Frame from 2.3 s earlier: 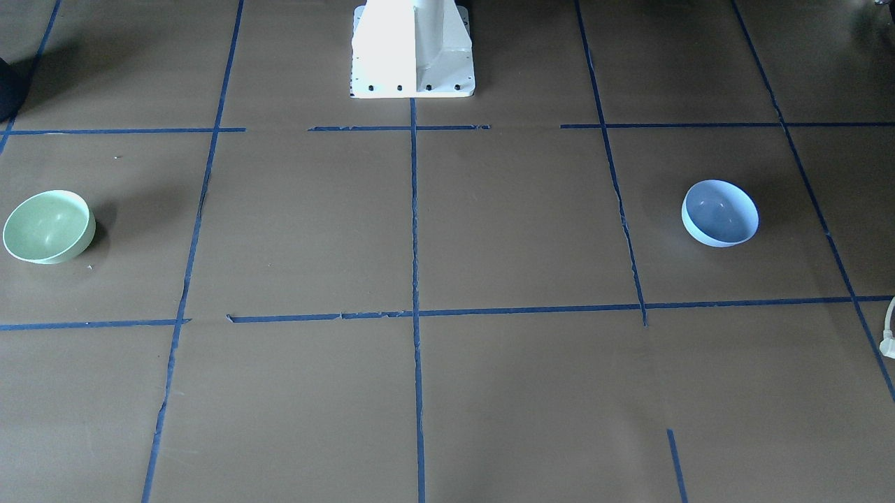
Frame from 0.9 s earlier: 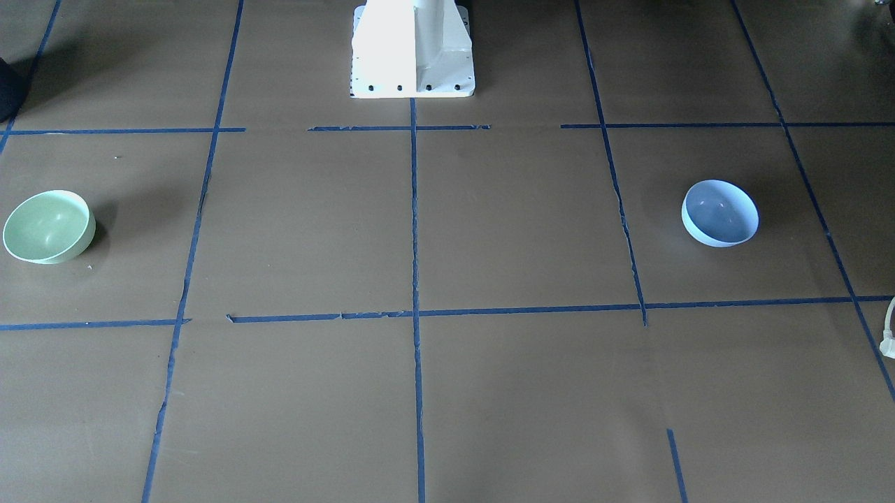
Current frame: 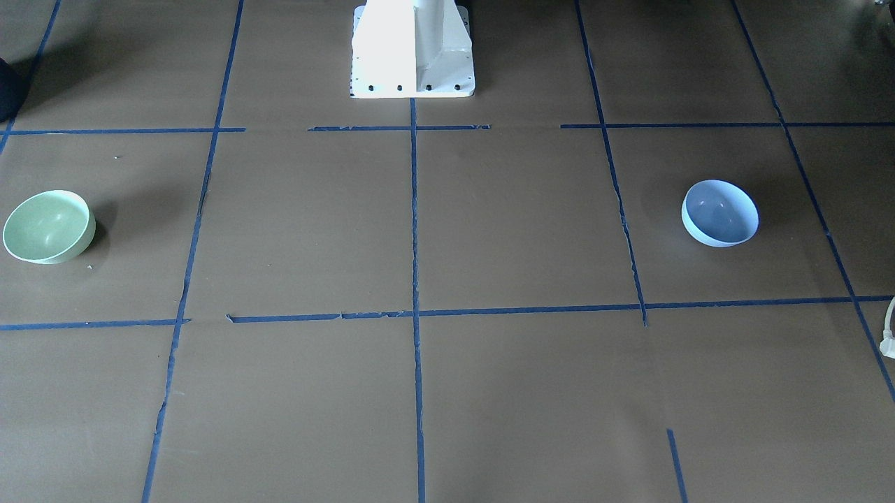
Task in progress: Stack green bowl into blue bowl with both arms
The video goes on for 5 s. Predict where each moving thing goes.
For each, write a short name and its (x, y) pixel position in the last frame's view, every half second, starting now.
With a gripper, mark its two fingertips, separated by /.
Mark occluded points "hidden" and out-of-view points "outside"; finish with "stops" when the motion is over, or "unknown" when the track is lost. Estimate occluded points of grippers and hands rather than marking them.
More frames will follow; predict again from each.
blue bowl: (720, 214) (720, 214) (720, 214) (717, 212) (710, 208) (704, 204) (649, 224) (563, 240) (484, 229) (417, 220) (418, 222)
robot's left gripper: outside outside/(882, 165) (872, 181)/(822, 186) (850, 192)/(804, 196) (826, 199)/(811, 200) (792, 190)/(789, 191) (701, 227)/(699, 227) (534, 217)/(532, 218) (481, 206)/(479, 206) (469, 205)/(465, 207) (507, 182)/(462, 198)

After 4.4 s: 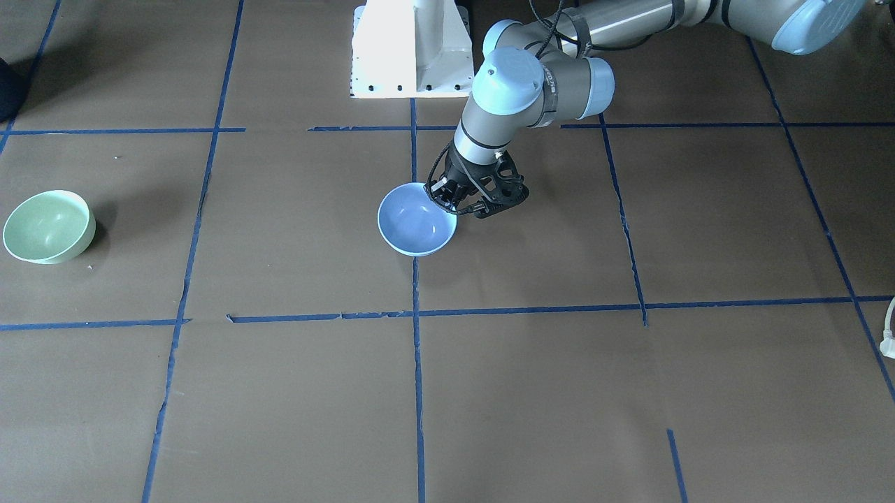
green bowl: (49, 228) (49, 228) (49, 228) (49, 228) (49, 228) (49, 228) (49, 228) (106, 231) (163, 235) (223, 236) (296, 224)
robot's left gripper: (469, 206)/(467, 207) (496, 188)/(456, 202) (585, 152)/(530, 171) (681, 134)/(621, 149) (766, 112)/(700, 123) (801, 109)/(733, 118) (800, 107)/(733, 116) (799, 107)/(732, 117) (808, 110)/(740, 119) (867, 134)/(794, 136) outside/(822, 149)
robot's right gripper: outside outside outside outside (31, 258)/outside (54, 258)/(13, 262) (53, 256)/(27, 259) (59, 251)/(57, 252) (117, 253)/(115, 254) (264, 258)/(262, 259) (380, 228)/(378, 229)

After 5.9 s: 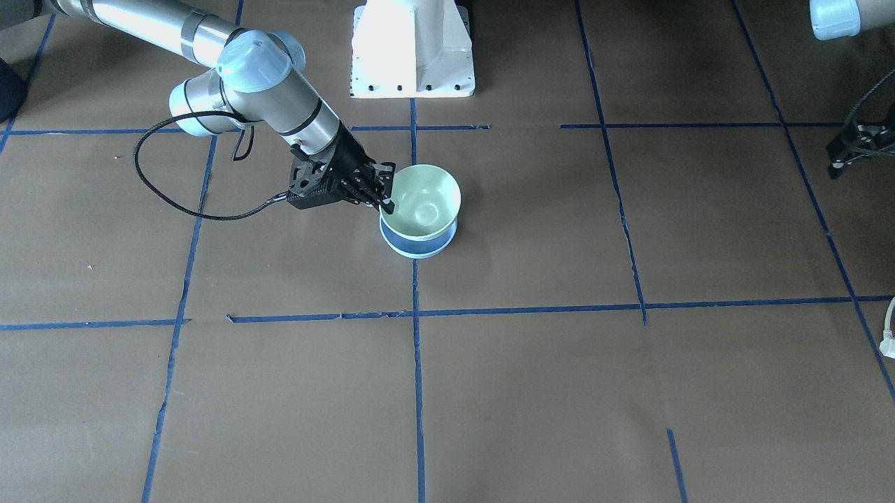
robot's right gripper: (405, 213)/(400, 215) (415, 211)/(383, 219) (366, 230)/(319, 238) (216, 248)/(162, 259) (47, 243)/outside outside outside outside stops

